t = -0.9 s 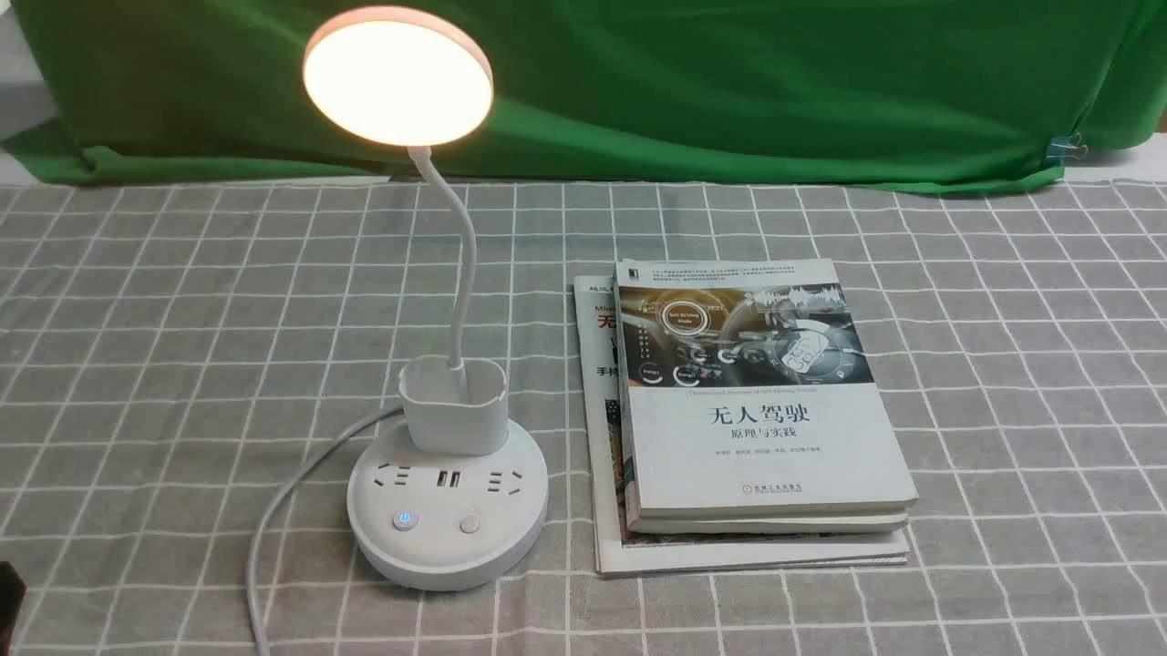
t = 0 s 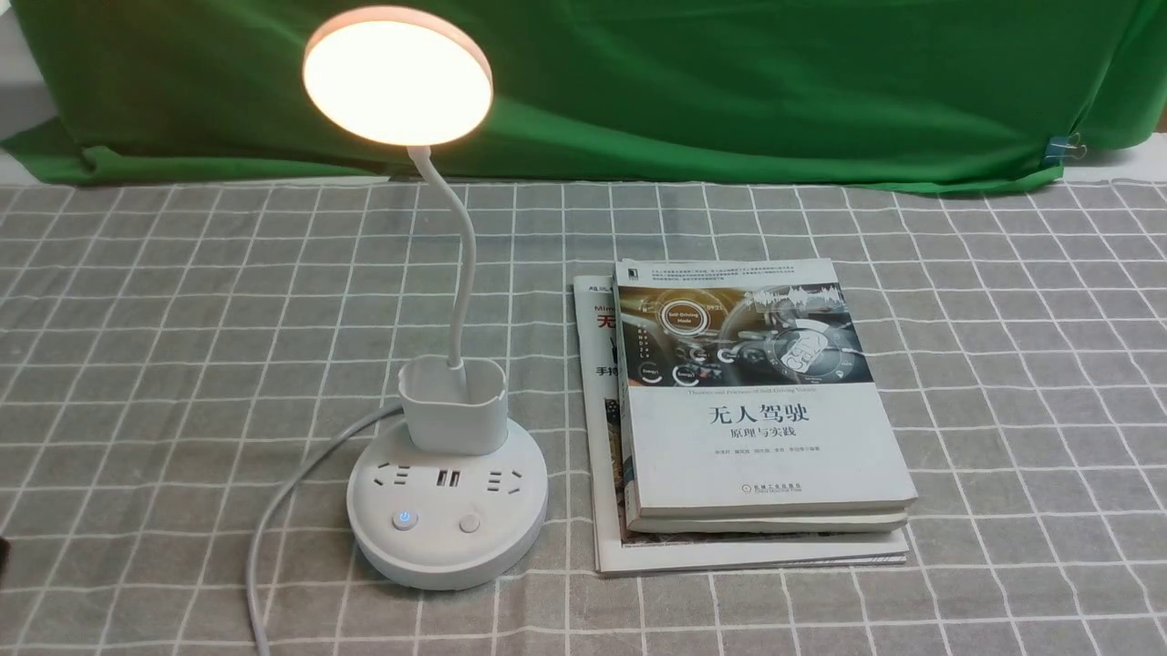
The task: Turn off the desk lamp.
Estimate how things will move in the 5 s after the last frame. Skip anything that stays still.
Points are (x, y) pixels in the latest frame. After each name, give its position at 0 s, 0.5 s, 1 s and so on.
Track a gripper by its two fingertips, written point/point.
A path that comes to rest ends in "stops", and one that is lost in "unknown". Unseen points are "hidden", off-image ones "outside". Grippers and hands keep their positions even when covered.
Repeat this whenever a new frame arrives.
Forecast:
robot's left gripper: outside outside (242, 521)/(246, 521) (438, 559)/(441, 560) (489, 512)/(491, 514) (472, 515)/(475, 517) (476, 525)/(478, 526) (475, 507)/(477, 508) (474, 528)/(476, 530) stops

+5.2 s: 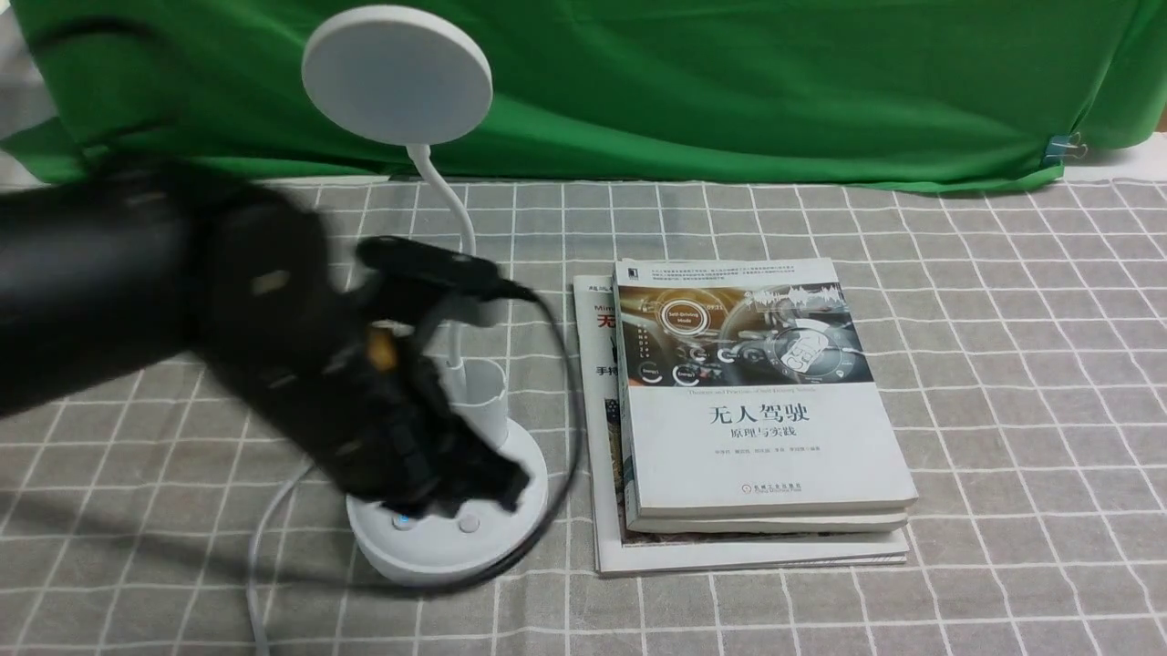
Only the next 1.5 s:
robot's left gripper: (452, 502)/(455, 503) (332, 474)/(335, 476) (295, 437)/(298, 439) outside

